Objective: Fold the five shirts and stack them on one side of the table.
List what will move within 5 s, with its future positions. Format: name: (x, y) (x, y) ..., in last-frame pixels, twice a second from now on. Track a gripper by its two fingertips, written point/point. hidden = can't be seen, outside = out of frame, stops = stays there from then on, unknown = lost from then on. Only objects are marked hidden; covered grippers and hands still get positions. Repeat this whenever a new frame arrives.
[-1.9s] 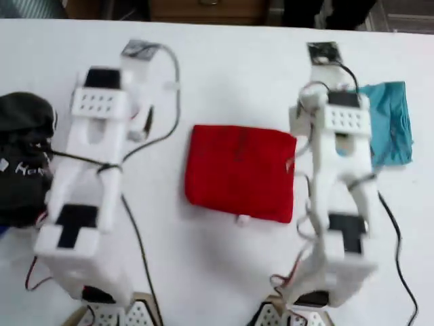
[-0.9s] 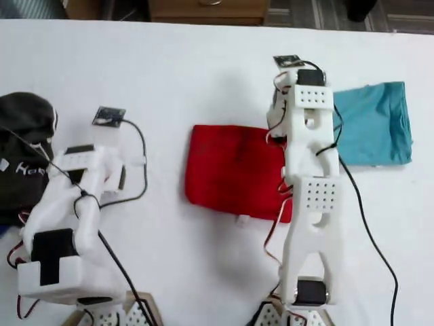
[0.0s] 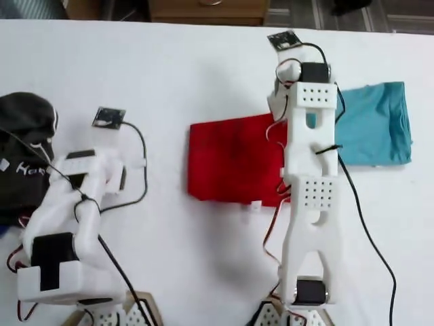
red folded shirt: (242, 160) (242, 162) (242, 162) (242, 162) (242, 162) (242, 162) (242, 163) (253, 156) (306, 121) (366, 106) (369, 102)
right gripper: (284, 123)/(291, 121) (283, 110)/(300, 107) (274, 141)/(292, 136) (265, 172)/(285, 165) (258, 174)/(280, 168) (256, 172)/(278, 166) (259, 172)/(274, 168) (271, 161)/(278, 159) (320, 126)/(327, 124) (377, 119)/(384, 116) (381, 113)/(388, 111)

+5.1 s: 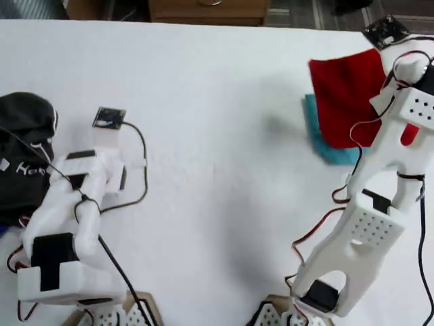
red folded shirt: (370, 100) (349, 111) (359, 116) (362, 118) stops
right gripper: (382, 111)/(389, 108) (360, 122)/(367, 119) (374, 125)/(381, 122) (380, 126)/(387, 123) (375, 127)/(385, 126) (370, 129)/(382, 129) (384, 117)/(398, 117) (404, 106)/(419, 106) (388, 125)/(404, 124) (353, 157)/(371, 155) (299, 212)/(314, 210)

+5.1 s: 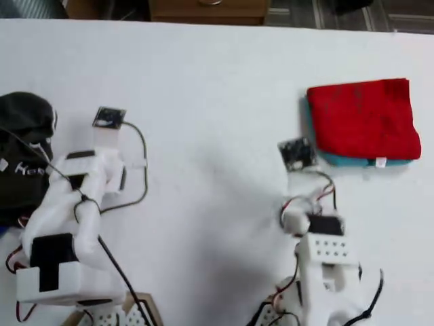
black shirt with white print: (24, 159) (24, 159) (24, 159) (24, 159) (24, 159) (33, 150) (104, 167) (130, 179) (136, 182) stops
left gripper: (115, 183)/(104, 182) (96, 175)/(84, 174) outside outside outside (45, 109)/(38, 111) (117, 141)/(112, 139) (129, 170)/(123, 166) (96, 193)/(90, 189) (77, 220)/(72, 218) (77, 219)/(71, 216)
right gripper: (288, 224)/(301, 222) (283, 220)/(296, 218) (283, 220)/(296, 218) (283, 220)/(296, 218) (283, 220)/(296, 218) (283, 220)/(296, 218) (288, 216)/(302, 215) (287, 206)/(303, 206) (259, 174)/(277, 168) (184, 153)/(202, 143) (157, 159)/(172, 148)

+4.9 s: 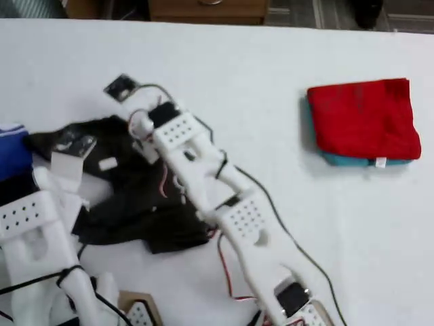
black shirt with white print: (134, 185) (136, 176) (141, 165) (159, 140) (184, 144) (207, 177) (212, 185) (213, 185) (213, 185) (213, 185) (214, 179)
left gripper: (78, 221)/(73, 219) (72, 209)/(67, 207) (70, 191)/(64, 188) (80, 148)/(75, 145) (100, 150)/(95, 147) (124, 199)/(119, 195) (133, 215)/(128, 211) (135, 221)/(130, 217) (135, 221)/(130, 217) (135, 221)/(130, 217) (131, 210)/(126, 206)
right gripper: (153, 163)/(170, 151) (173, 144)/(184, 136) (195, 125)/(202, 121) (226, 104)/(234, 101) (254, 123)/(261, 121) (270, 184)/(280, 181) (280, 185)/(300, 179) (207, 153)/(227, 144) (199, 149)/(219, 141) (205, 150)/(220, 143) (228, 128)/(236, 125)

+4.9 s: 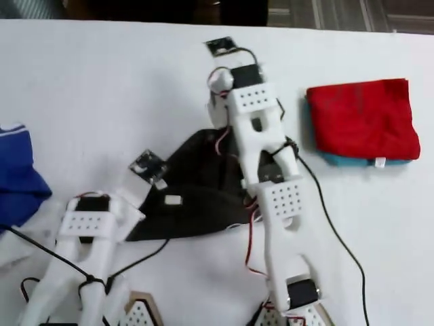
black shirt with white print: (214, 185) (212, 156) (215, 166) (217, 183) (215, 186) (214, 186) (212, 183) (203, 165) (193, 148) (186, 136) (190, 148)
left gripper: (135, 221)/(130, 217) (116, 165)/(111, 161) (111, 175)/(106, 171) (124, 212)/(114, 200) (132, 219)/(115, 199) (136, 204)/(114, 184) (139, 176)/(117, 162) (131, 158)/(114, 148) (122, 139)/(112, 133) (117, 126)/(111, 123) (114, 140)/(99, 133)
right gripper: (223, 133)/(231, 130) (250, 106)/(258, 103) (270, 134)/(279, 132) (283, 190)/(293, 188) (285, 209)/(301, 203) (281, 194)/(300, 185) (269, 156)/(288, 148) (263, 139)/(278, 133) (257, 123)/(268, 119) (251, 106)/(259, 103) (253, 105)/(270, 99)

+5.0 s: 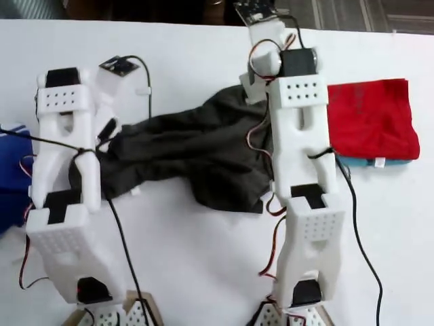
left gripper: (114, 140)/(99, 133) (98, 168)/(82, 157) (99, 195)/(83, 183) (96, 188)/(87, 180) (85, 166)/(79, 162) (73, 173)/(66, 167) (78, 177)/(69, 170) (78, 183)/(70, 176) (79, 190)/(71, 183) (80, 192)/(71, 185) (81, 194)/(72, 186)
right gripper: (253, 105)/(270, 99) (263, 124)/(281, 117) (269, 155)/(287, 148) (270, 179)/(288, 171) (270, 185)/(288, 177) (270, 185)/(288, 177) (269, 188)/(286, 180) (268, 190)/(284, 182) (267, 192)/(283, 183) (266, 194)/(281, 186) (266, 196)/(279, 188)

